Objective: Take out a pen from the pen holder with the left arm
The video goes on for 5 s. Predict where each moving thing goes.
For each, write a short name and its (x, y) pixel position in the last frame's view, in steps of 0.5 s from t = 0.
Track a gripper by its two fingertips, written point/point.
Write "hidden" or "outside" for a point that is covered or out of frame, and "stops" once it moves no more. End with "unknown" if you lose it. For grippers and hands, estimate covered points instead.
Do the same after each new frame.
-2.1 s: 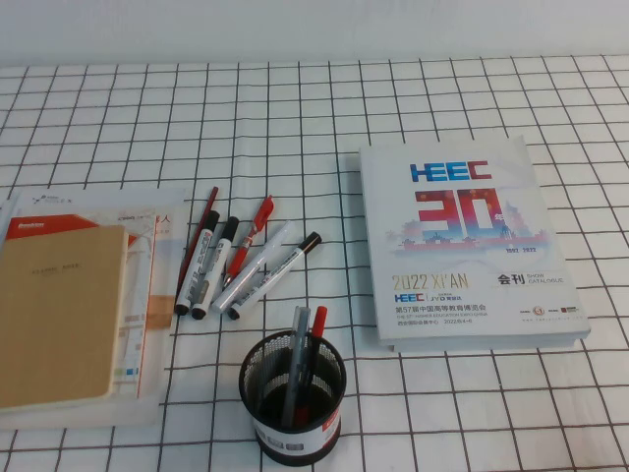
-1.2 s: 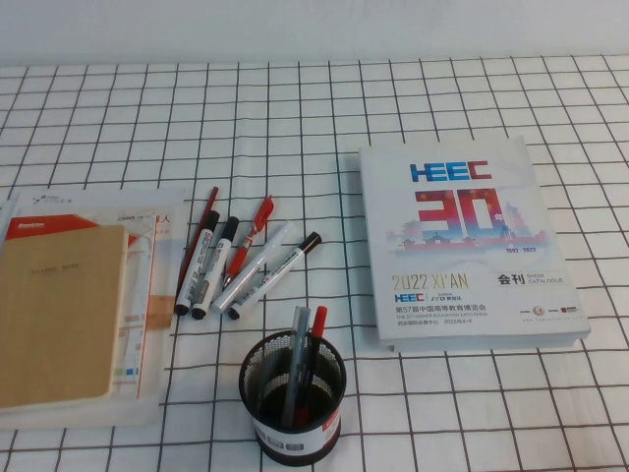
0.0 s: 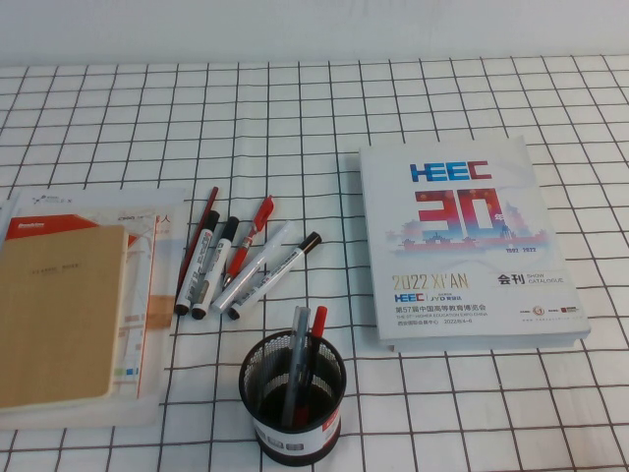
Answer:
gray translucent pen: (295, 369) (295, 369) (295, 369) (295, 369) (295, 369) (295, 369) (295, 369) (294, 369) (291, 369) (284, 365) (273, 323)
black robot gripper: outside outside outside (100, 292)/(88, 356) (150, 299)/(134, 363) (232, 310)/(210, 376) (302, 318)/(275, 379) (316, 311)/(290, 352) (314, 312)/(294, 346) (310, 304)/(294, 339) (311, 246)/(293, 283)

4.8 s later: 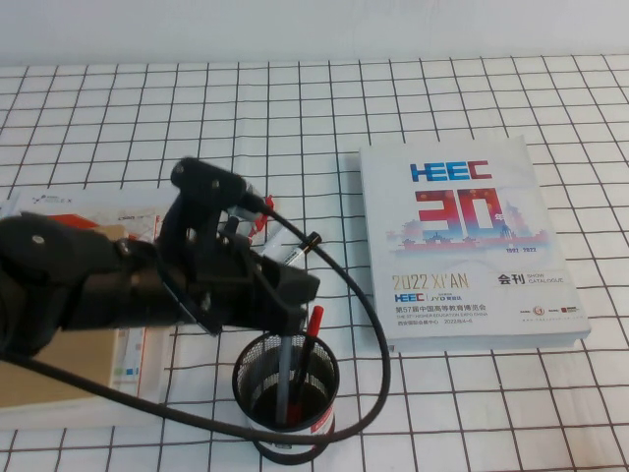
gray translucent pen: (285, 357) (255, 271) (222, 229) (254, 257) (271, 278) (284, 287) (284, 292) stops
black robot gripper: (316, 284)/(299, 322) (303, 189)/(285, 224) (285, 160)/(262, 170) (320, 201)/(296, 214) (338, 230)/(315, 242) (357, 245)/(330, 250) (354, 236)/(326, 244) (342, 183)/(309, 188) (274, 124)/(254, 150) (151, 218)/(141, 328) (71, 299)/(68, 438)

